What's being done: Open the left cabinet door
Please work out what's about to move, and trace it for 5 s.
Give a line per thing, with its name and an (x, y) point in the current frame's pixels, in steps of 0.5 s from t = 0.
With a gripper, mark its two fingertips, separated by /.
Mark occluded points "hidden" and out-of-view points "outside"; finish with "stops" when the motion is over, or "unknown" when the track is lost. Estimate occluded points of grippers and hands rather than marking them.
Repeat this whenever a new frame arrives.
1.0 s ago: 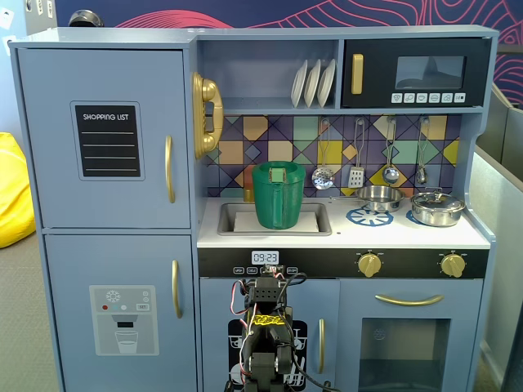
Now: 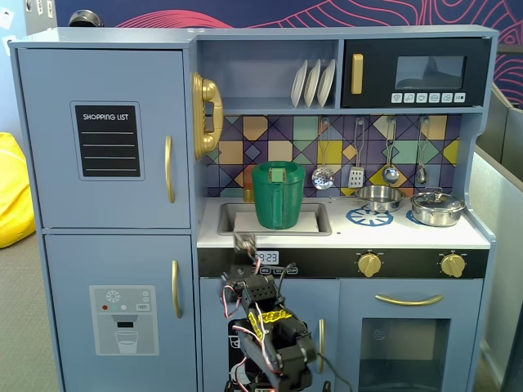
blue cabinet door with shopping list and gold handle: (108, 137) (108, 137) (108, 137) (107, 138) (105, 141) (102, 144) (99, 146) (83, 152) (65, 158) stops
gripper: (236, 295)/(235, 295) (186, 209)/(175, 213) (182, 173)/(169, 176) (157, 167)/(144, 172) (149, 171)/(138, 177) (210, 175)/(196, 175) (198, 178)/(185, 181) (142, 183)/(131, 189) (160, 192)/(149, 196) (254, 267)/(245, 266) (276, 341)/(275, 341)

